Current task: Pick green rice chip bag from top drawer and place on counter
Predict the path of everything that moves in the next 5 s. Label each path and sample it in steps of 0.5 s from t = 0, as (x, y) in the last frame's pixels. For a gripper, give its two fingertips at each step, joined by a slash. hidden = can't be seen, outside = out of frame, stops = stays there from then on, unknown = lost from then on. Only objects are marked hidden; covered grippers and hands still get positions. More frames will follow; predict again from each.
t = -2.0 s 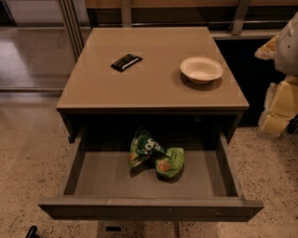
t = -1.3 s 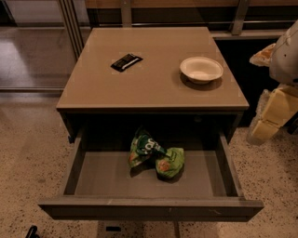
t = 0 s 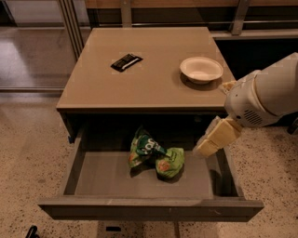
robot gripper: (196, 154)/(220, 87) (189, 160)/(219, 107) (183, 165)/(218, 126) (174, 164)/(208, 130) (164, 161)/(197, 132) (159, 160)/(190, 133) (158, 161)/(188, 135) (157, 165)/(186, 140) (153, 171)/(180, 146) (151, 174)/(173, 152) (152, 172)/(167, 154)

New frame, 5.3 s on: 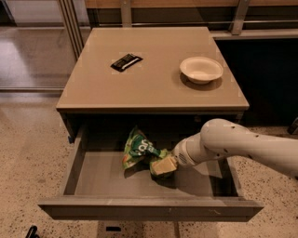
green rice chip bag: (149, 154) (148, 154) (149, 153) (146, 145) (144, 141) (143, 141) (140, 143) (137, 122) (136, 101) (137, 80) (137, 74)
robot gripper: (153, 170)/(163, 156) (153, 170)/(163, 156) (156, 169)/(164, 154) (157, 161)/(166, 144) (158, 152)/(167, 133) (159, 145)/(168, 125) (156, 143)/(164, 124) (152, 121)/(161, 101) (150, 98)/(159, 80) (149, 75)/(158, 59) (148, 70)/(157, 54)

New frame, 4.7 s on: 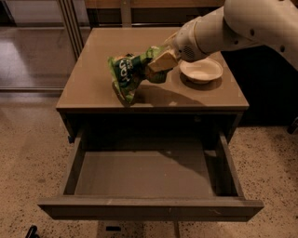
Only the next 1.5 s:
robot gripper: (148, 67)/(157, 52) (148, 71)/(157, 56) (148, 74)/(157, 60) (148, 73)/(158, 59)

